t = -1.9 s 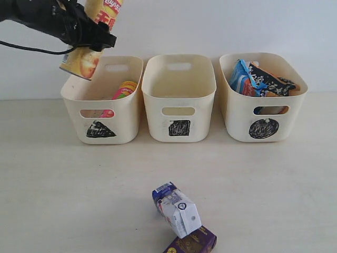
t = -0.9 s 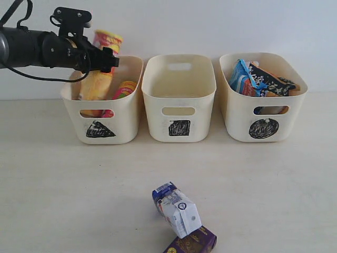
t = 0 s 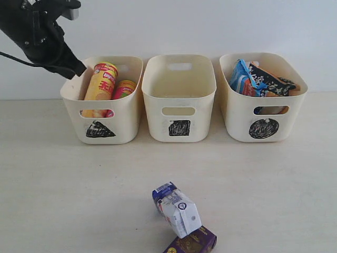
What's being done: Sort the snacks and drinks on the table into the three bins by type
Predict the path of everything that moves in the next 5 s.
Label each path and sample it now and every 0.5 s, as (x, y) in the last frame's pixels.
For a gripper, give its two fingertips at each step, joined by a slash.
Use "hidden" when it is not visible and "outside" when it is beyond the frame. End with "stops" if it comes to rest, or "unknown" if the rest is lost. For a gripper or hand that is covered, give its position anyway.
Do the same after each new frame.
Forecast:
white and blue milk carton: (177, 209) (177, 209) (177, 209) (178, 209) (180, 209) (182, 208) (183, 206) (184, 192) (185, 135) (185, 63) (187, 66)
robot's left gripper: (71, 75)/(73, 75) (105, 120)/(105, 122) (152, 170)/(149, 176) (176, 197)/(152, 236) (183, 197)/(161, 233) (190, 198)/(175, 229) (189, 197)/(176, 222) (189, 183)/(177, 208) (195, 115)/(194, 140) (184, 38)/(192, 61) (179, 60)/(187, 79)

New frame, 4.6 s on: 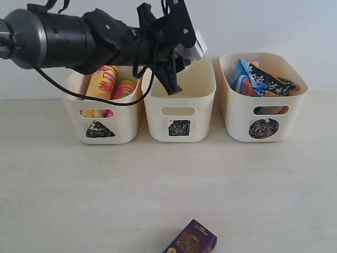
white and blue milk carton: (185, 49) (188, 70) (190, 92) (193, 114) (193, 114) (193, 114) hidden hidden hidden hidden (193, 114)
purple drink carton: (190, 244) (190, 244) (190, 244) (190, 244) (190, 244) (191, 245) (189, 245) (180, 219) (192, 154) (190, 98) (180, 107)
cream bin with square label: (179, 99) (181, 99) (184, 99) stops
robot's left gripper: (180, 41)/(189, 63) (177, 60)/(187, 83) (186, 52)/(190, 59) (189, 101)/(190, 103) (187, 162)/(199, 182) (172, 212)/outside (177, 228)/outside (183, 231)/(190, 244) (203, 129)/(212, 140) (189, 45)/(200, 51) (182, 59)/(205, 73)

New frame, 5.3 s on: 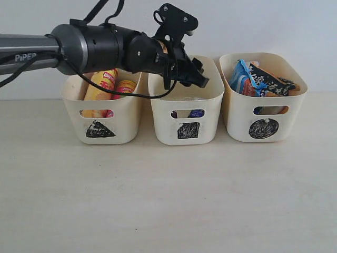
robot's left gripper: (181, 61)/(201, 73) (160, 80)/(161, 81) (121, 97)/(123, 99) (74, 120)/(76, 122) (38, 137)/(40, 139) outside outside outside outside stops

